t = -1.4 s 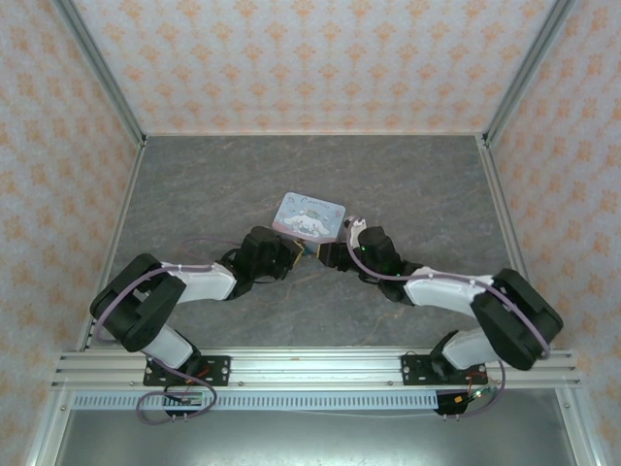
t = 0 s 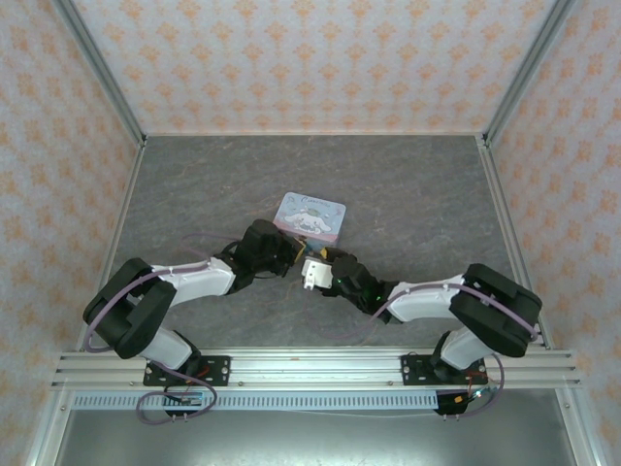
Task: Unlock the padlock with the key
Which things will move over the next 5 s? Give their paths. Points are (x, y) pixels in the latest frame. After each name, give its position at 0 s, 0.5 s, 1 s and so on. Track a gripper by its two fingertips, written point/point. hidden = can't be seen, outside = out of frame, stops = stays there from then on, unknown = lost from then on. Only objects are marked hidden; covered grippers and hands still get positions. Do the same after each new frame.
small teal padlock: (308, 247) (307, 246) (307, 246) (306, 246) (306, 247) (305, 248) (303, 249) (303, 252) (298, 257) (299, 252) (301, 251)
small metal key: (315, 253) hidden hidden hidden hidden (310, 256) (309, 257) (310, 261) (298, 266) (295, 260) (295, 258)
robot's left gripper: (302, 248)/(302, 248) (303, 248)/(303, 248) (302, 248)/(302, 248) (302, 248)/(302, 248) (302, 248)/(302, 248) (300, 251)/(303, 246) (280, 249)/(288, 237) (249, 248)/(262, 230) (256, 230)/(275, 214) (262, 229)/(283, 217) (259, 245)/(280, 231)
robot's right gripper: (317, 269)/(323, 252) (310, 260)/(314, 251) (309, 253)/(311, 251) (311, 250)/(311, 250) (310, 252)/(310, 252) (309, 254)/(309, 254) (309, 258)/(309, 258) (310, 262)/(310, 262) (312, 253)/(323, 255) (309, 243)/(321, 245) (314, 229)/(327, 231)

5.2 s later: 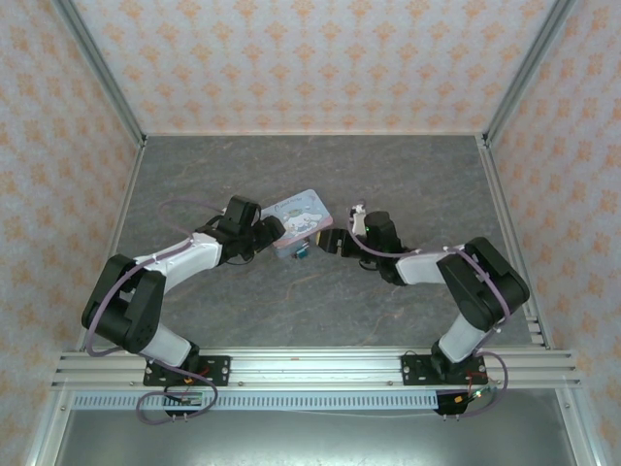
small teal padlock: (302, 251) (301, 252) (300, 253) (301, 254) (302, 255) (303, 255) (305, 254) (312, 250) (321, 246) (334, 256) (347, 283)
small metal key: (296, 257) (295, 258) (294, 258) (295, 259) (296, 261) (297, 262) (299, 260) (306, 257) (315, 254) (329, 265) (343, 293)
robot's left gripper: (259, 246)/(279, 232) (259, 246)/(279, 232) (259, 246)/(279, 232) (259, 246)/(279, 232) (259, 246)/(279, 232) (259, 246)/(280, 232) (259, 246)/(280, 232) (259, 246)/(280, 232) (251, 240)/(275, 222) (221, 221)/(248, 208) (192, 220)/(223, 208)
robot's right gripper: (318, 237)/(331, 238) (310, 243)/(323, 244) (299, 244)/(309, 245) (300, 247)/(307, 247) (303, 249)/(307, 249) (307, 250)/(307, 250) (309, 249)/(309, 249) (316, 243)/(316, 243) (325, 239)/(325, 239) (339, 245)/(339, 245) (353, 281)/(353, 281)

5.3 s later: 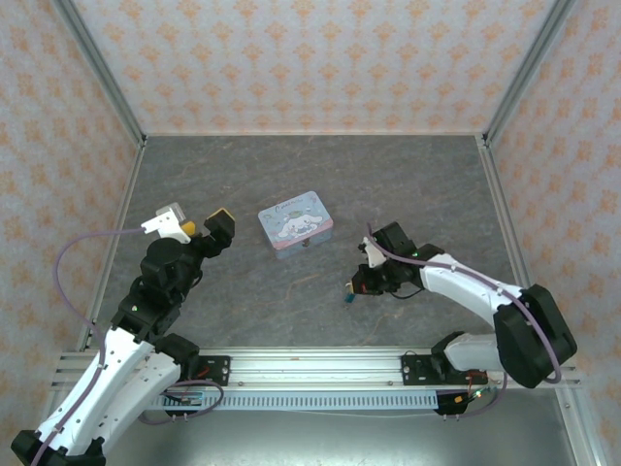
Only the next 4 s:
robot's left gripper: (194, 223)/(224, 210) (193, 223)/(224, 211) (184, 220)/(218, 209) (177, 215)/(217, 210) (170, 228)/(208, 221) (171, 236)/(207, 228) (175, 228)/(210, 220) (185, 215)/(219, 211) (184, 214)/(218, 211)
robot's right gripper: (354, 289)/(354, 289) (352, 286)/(359, 286) (371, 242)/(393, 239) (405, 230)/(444, 229) (429, 236)/(464, 246) (415, 221)/(448, 226) (418, 208)/(451, 214) stops

